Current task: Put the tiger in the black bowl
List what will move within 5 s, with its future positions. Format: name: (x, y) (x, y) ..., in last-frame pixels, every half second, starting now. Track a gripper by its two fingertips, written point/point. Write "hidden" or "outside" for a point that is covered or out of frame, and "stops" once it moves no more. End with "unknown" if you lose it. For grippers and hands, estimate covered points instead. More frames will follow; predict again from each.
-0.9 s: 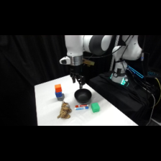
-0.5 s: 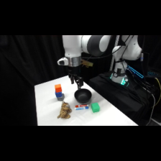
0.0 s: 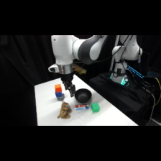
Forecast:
plush tiger toy: (65, 111) (65, 111) (65, 111) (65, 111) (65, 111) (65, 112) (64, 111) (63, 108) (65, 96) (73, 88) (79, 87)
gripper: (67, 89)/(72, 96) (62, 96)/(67, 104) (62, 99)/(65, 107) (63, 102)/(66, 110) (65, 104)/(68, 112) (65, 107)/(66, 110) (66, 109)/(67, 109) (65, 106)/(65, 106) (67, 91)/(68, 92) (74, 84)/(74, 85) (80, 83)/(80, 84)

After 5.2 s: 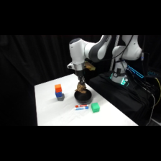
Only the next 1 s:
plush tiger toy: (81, 88) (81, 94) (81, 95)
gripper: (81, 85)/(82, 85) (82, 87)/(83, 89) (80, 86)/(83, 91)

